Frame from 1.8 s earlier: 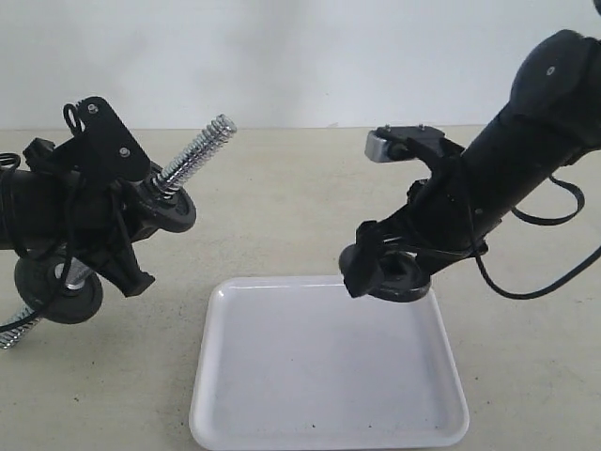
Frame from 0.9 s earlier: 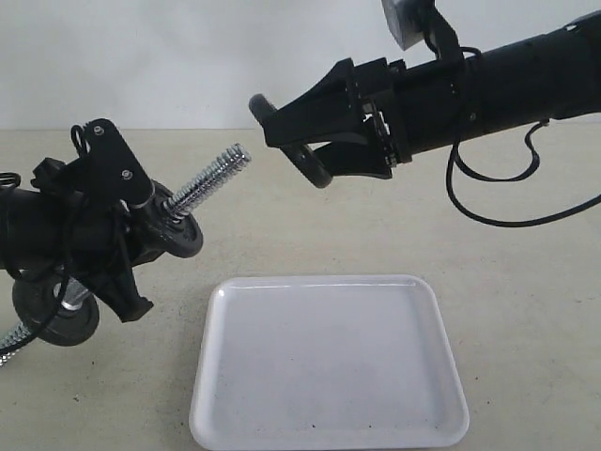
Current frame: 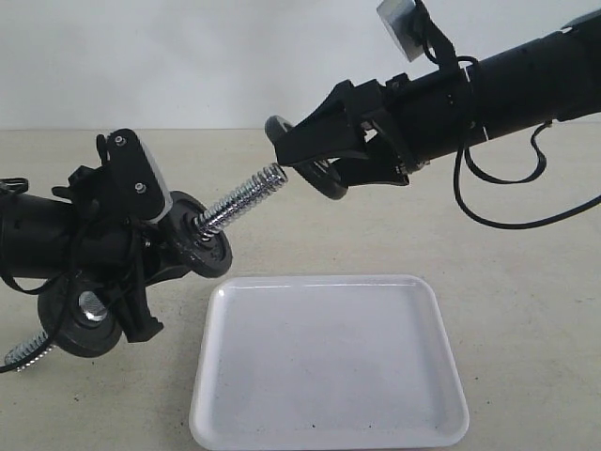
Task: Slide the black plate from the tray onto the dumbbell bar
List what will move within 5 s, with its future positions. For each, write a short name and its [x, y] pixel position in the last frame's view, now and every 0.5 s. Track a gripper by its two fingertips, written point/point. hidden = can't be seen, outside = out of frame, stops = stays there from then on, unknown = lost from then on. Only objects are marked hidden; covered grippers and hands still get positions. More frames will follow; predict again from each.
black weight plate: [306, 158] [302, 162] [303, 163] [288, 171] [264, 180] [257, 187] [245, 203] [240, 212] [231, 214] [218, 209] [205, 203]
chrome dumbbell bar with plates: [141, 271] [152, 276] [159, 272] [165, 265] [166, 260] [166, 261] [168, 263] [166, 266] [161, 266] [152, 262] [144, 257]
robot's left gripper: [176, 240]/[186, 260] [188, 246]/[197, 267] [197, 246]/[206, 267] [200, 237]/[209, 259] [202, 228]/[211, 249] [200, 228]/[210, 249] [203, 230]/[213, 251] [204, 234]/[213, 256] [204, 234]/[213, 255] [202, 236]/[212, 257] [179, 223]/[191, 242]
robot's right gripper: [281, 152]/[323, 174] [278, 155]/[317, 180] [279, 156]/[319, 180] [275, 160]/[316, 185] [235, 178]/[289, 190] [225, 188]/[282, 195] [214, 207]/[276, 210] [207, 225]/[267, 227] [205, 227]/[263, 224] [195, 221]/[264, 226] [226, 279]/[288, 257]

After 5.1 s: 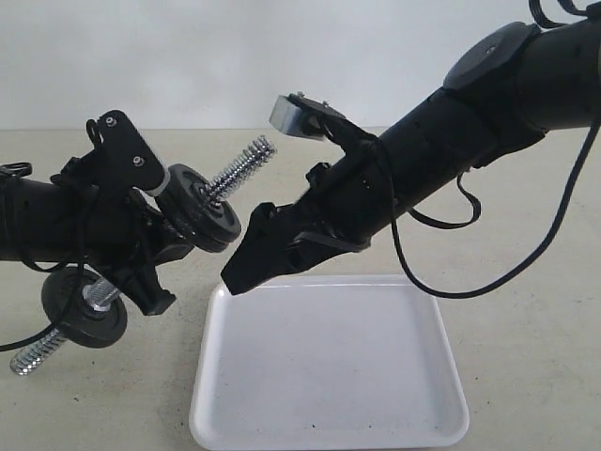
black weight plate: [203, 202] [206, 181] [235, 189] [241, 230] [244, 231] [246, 231] [251, 231] [257, 230] stops
chrome dumbbell bar with plates: [142, 256] [151, 242] [173, 251] [165, 286] [170, 285] [174, 285] [177, 285] [181, 285] stops
robot's left gripper: [175, 221]/[187, 239] [178, 203]/[192, 219] [208, 207]/[222, 220] [204, 245]/[219, 254] [215, 246]/[230, 254] [215, 246]/[231, 255] [218, 247]/[233, 255] [223, 241]/[246, 254] [214, 208]/[256, 226] [133, 79]/[173, 93] outside
robot's right gripper: [228, 283]/[291, 263] [206, 307]/[260, 293] [182, 278]/[234, 266] [178, 272]/[229, 261] [173, 266]/[224, 254] [174, 267]/[224, 254] [174, 267]/[224, 253] [174, 268]/[224, 253] [178, 273]/[224, 252] [170, 261]/[219, 247] [145, 209]/[207, 235]

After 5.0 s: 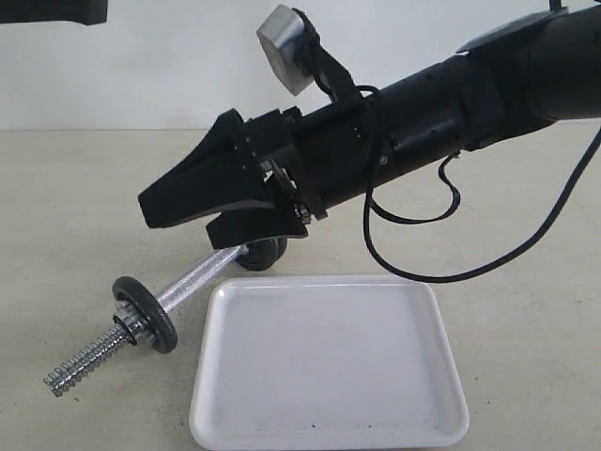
robot's right gripper: [145, 209]/[207, 235] [115, 121]/[179, 189] outside outside outside outside outside stops

